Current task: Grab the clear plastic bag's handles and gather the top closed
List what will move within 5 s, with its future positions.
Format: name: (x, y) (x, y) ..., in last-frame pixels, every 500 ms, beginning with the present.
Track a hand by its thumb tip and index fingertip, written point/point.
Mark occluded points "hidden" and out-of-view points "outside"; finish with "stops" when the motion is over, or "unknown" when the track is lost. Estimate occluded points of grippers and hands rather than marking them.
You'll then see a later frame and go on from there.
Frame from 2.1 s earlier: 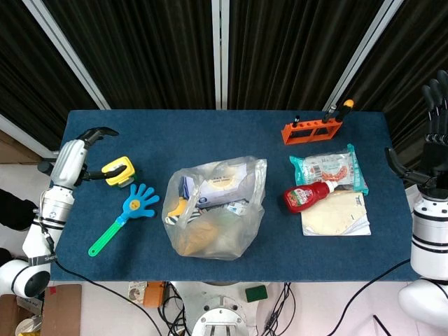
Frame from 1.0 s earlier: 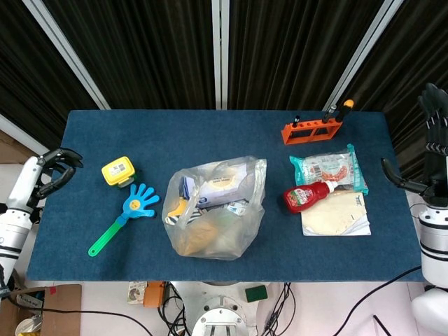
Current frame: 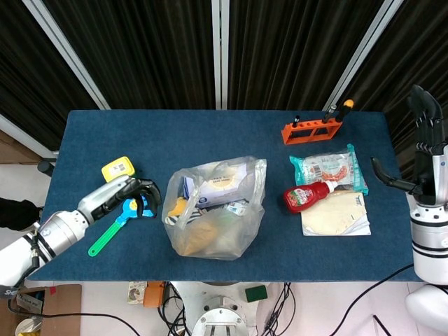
left robot hand: (148, 189)/(159, 204) (171, 179)/(187, 197) (191, 171)/(205, 195) (202, 179)/(204, 203) (211, 181)/(211, 199) (211, 178)/(222, 201) (211, 172)/(232, 179) (207, 171)/(227, 178) (213, 168)/(237, 176) (216, 171)/(239, 167) (195, 168)/(228, 159)
right robot hand: (373, 159)/(410, 99) (370, 158)/(407, 99) (372, 155)/(410, 97) (378, 155)/(414, 97) (380, 153)/(416, 97) (383, 153)/(418, 98) (381, 154)/(416, 98) (378, 153)/(414, 97) (374, 154)/(410, 97) (365, 158)/(402, 94) (325, 171)/(350, 100)

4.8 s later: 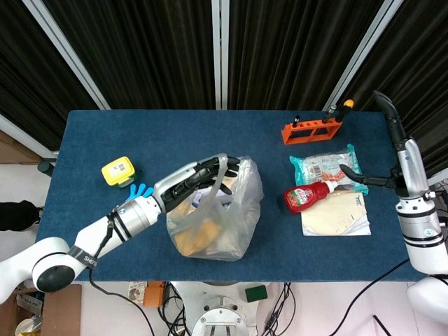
clear plastic bag with groceries: (216, 209) (214, 207) (213, 199) (212, 198) (214, 199) (214, 202) (214, 201) (214, 199) (215, 193) (216, 189) (219, 187)
left robot hand: (210, 170)/(240, 162) (172, 165)/(211, 153) (133, 151)/(182, 140) (136, 152)/(184, 144) (156, 156)/(200, 150) (187, 163)/(224, 165) (196, 154)/(231, 160) (199, 145)/(233, 151) (206, 145)/(234, 142) (203, 134)/(234, 136) (204, 129)/(235, 132)
right robot hand: (341, 166)/(374, 94) (300, 178)/(313, 109) (268, 179)/(274, 113) (234, 156)/(243, 88) (234, 151)/(240, 77) (223, 152)/(221, 78) (222, 148)/(219, 74) (219, 144)/(216, 69) (219, 136)/(216, 61) (219, 133)/(217, 58) (219, 130)/(218, 54)

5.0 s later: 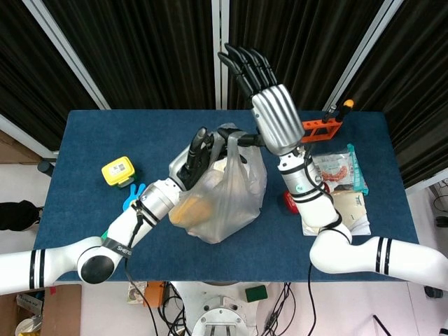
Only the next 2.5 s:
clear plastic bag with groceries: (219, 187) (221, 188) (221, 191) (221, 193) (219, 188) (204, 172)
left robot hand: (204, 129)/(235, 132) (209, 139)/(251, 139) (214, 147)/(255, 155) (210, 140)/(248, 155) (196, 129)/(234, 141) (166, 101)/(209, 115)
right robot hand: (219, 130)/(218, 54) (225, 125)/(227, 48) (218, 127)/(217, 52) (215, 131)/(213, 59) (225, 131)/(225, 58) (247, 138)/(246, 67)

